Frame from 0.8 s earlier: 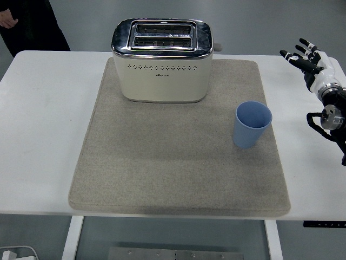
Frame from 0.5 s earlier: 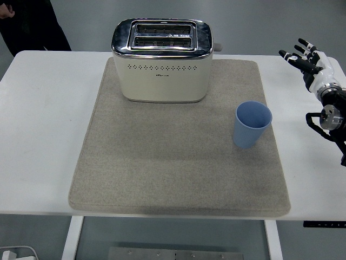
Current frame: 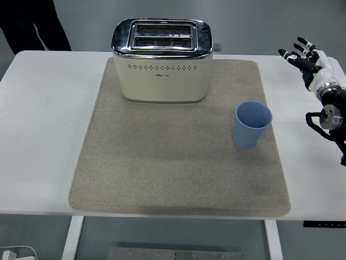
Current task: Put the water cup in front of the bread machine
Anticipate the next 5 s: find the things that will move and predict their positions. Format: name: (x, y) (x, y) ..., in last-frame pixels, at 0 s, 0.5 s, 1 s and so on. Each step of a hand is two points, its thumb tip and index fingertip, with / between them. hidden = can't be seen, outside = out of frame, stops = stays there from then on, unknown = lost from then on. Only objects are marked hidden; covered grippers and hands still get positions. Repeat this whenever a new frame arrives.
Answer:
blue plastic cup: (252, 124) (252, 124) (252, 124) (252, 124) (252, 124) (252, 124) (252, 124) (252, 124) (251, 124) (250, 121) (242, 122)
five-fingered robot hand: (279, 50)/(298, 38) (288, 35)/(308, 25) (281, 51)/(300, 35) (286, 74)/(297, 47) (294, 110)/(302, 80) (290, 137)/(295, 104) (270, 142)/(275, 108) (254, 139)/(261, 106) (244, 138)/(251, 102) (240, 133)/(246, 97) (233, 134)/(236, 99)

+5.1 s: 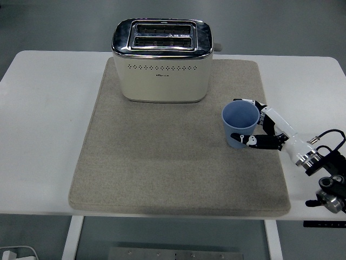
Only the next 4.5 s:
blue plastic cup: (240, 123) (192, 107) (166, 107) (163, 109) stops
five-fingered robot hand: (231, 135)/(234, 100) (183, 119)/(186, 81) (157, 118)/(159, 83) (155, 119)/(157, 86) (156, 120)/(160, 82) (155, 119)/(160, 80) (174, 117)/(179, 78) (222, 113)/(228, 76) (285, 78)/(303, 48) (274, 64)/(295, 42)

